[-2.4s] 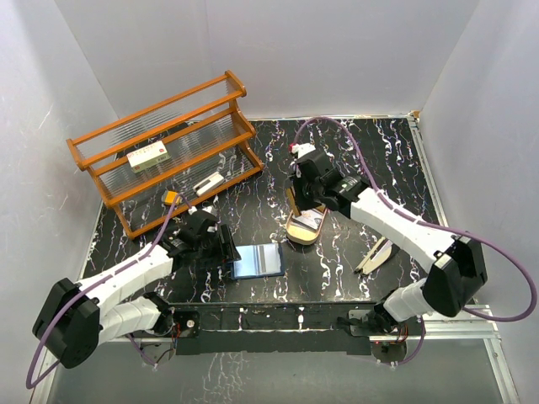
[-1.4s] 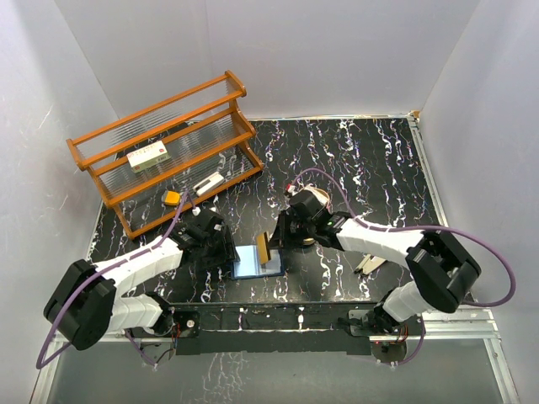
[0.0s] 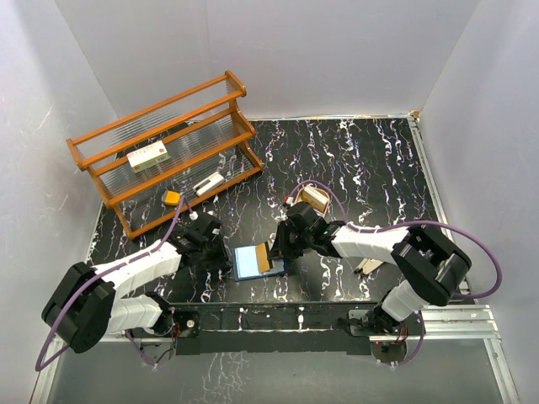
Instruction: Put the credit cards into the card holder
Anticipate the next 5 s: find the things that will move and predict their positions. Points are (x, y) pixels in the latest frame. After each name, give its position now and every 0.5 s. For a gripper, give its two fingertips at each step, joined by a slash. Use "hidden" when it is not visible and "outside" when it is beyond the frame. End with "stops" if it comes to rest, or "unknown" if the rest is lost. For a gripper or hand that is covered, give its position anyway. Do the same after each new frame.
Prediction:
gold card with black stripe: (264, 258) (262, 258) (260, 259) (259, 259) (259, 259) (259, 258) (255, 259) (250, 261) stops
robot's left gripper: (228, 264)/(230, 263) (228, 264)/(230, 263) (229, 264)/(231, 264) (229, 265)/(231, 264) (229, 265)/(231, 265) (229, 265)/(231, 265) (230, 266)/(232, 265) (230, 266)/(232, 265) (228, 266)/(232, 265) (222, 252)/(246, 243) (218, 248)/(244, 240)
robot's right gripper: (268, 257)/(270, 257) (267, 259)/(269, 259) (266, 260)/(269, 260) (262, 259)/(266, 260) (264, 255)/(274, 255) (262, 255)/(273, 255) (254, 258)/(264, 258) (247, 261)/(257, 260) (254, 252)/(264, 249) (280, 217)/(294, 212) (308, 200)/(322, 192)

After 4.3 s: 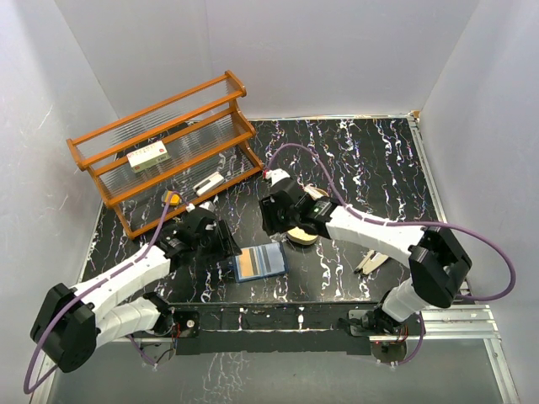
orange credit card: hidden hidden hidden hidden hidden hidden hidden (280, 223) (275, 226) (269, 229) (263, 234)
robot's left gripper: (226, 257)/(240, 251) (220, 247)/(245, 239) (217, 249)/(243, 242) (215, 250)/(242, 242) (215, 250)/(242, 243) (214, 250)/(241, 243) (217, 251)/(242, 244) (242, 243)/(258, 235) (257, 225)/(264, 220) (262, 219)/(263, 218) (259, 225)/(260, 225)
robot's right gripper: (264, 227)/(277, 222) (302, 202)/(317, 195) (312, 202)/(326, 192) (316, 200)/(326, 192) (317, 197)/(324, 191) (321, 196)/(324, 194) (308, 202)/(310, 201) (284, 227)/(286, 227) (274, 233)/(275, 233) (271, 233)/(271, 233) (271, 233)/(277, 234)

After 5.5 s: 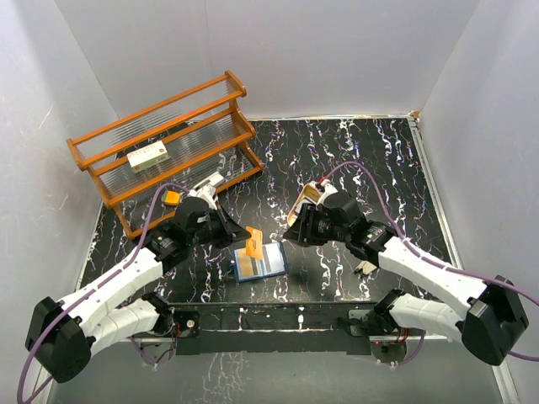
orange credit card: (254, 243) (251, 250) (254, 257) stops
robot's left gripper: (249, 234)/(250, 234) (245, 244)/(246, 244) (251, 249)/(252, 248) (251, 251)/(251, 250) (250, 252)/(251, 251) (248, 254)/(249, 254) (247, 255)/(248, 254) (246, 257)/(247, 257) (246, 256)/(247, 255) stops
robot's right gripper: (284, 235)/(294, 236) (286, 249)/(298, 249) (285, 257)/(294, 257) (275, 257)/(284, 255) (278, 259)/(287, 257) stops

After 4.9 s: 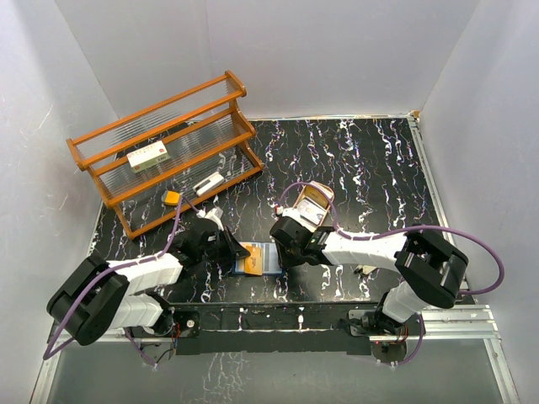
robot's right gripper: (279, 262)/(286, 261) (278, 258)/(289, 256) (277, 250)/(285, 249) (277, 246)/(285, 245) (278, 250)/(289, 247) (284, 252)/(291, 251) (276, 250)/(279, 249) (277, 248)/(281, 247) (279, 250)/(284, 249) (277, 251)/(287, 248) (274, 252)/(280, 251)

